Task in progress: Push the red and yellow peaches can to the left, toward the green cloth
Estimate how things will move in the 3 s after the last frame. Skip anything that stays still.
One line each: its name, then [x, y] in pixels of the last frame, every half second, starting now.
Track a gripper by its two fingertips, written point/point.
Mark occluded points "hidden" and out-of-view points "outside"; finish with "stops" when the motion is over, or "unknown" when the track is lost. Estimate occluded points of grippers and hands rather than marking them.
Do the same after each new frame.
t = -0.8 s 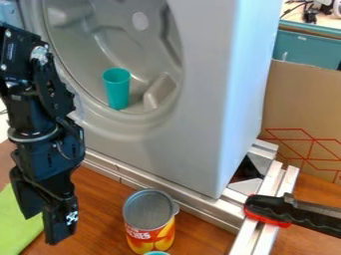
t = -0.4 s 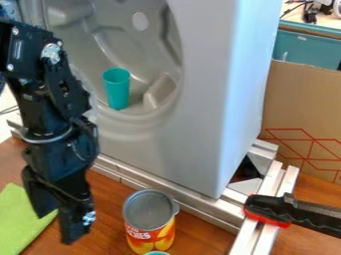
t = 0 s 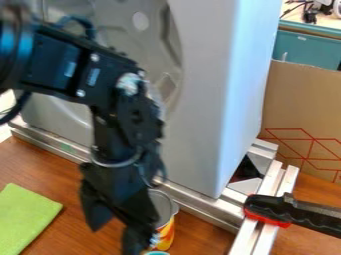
red and yellow peaches can: [150, 221] [150, 221] [150, 221] [137, 215] [123, 209] [109, 202] [95, 196]
black robot gripper: [94, 231]/[128, 253] [153, 248]/[196, 253] [193, 251]/[239, 253] [169, 240]/[208, 252] [145, 230]/[177, 250] [124, 221]/[152, 242] [104, 213]/[132, 231]

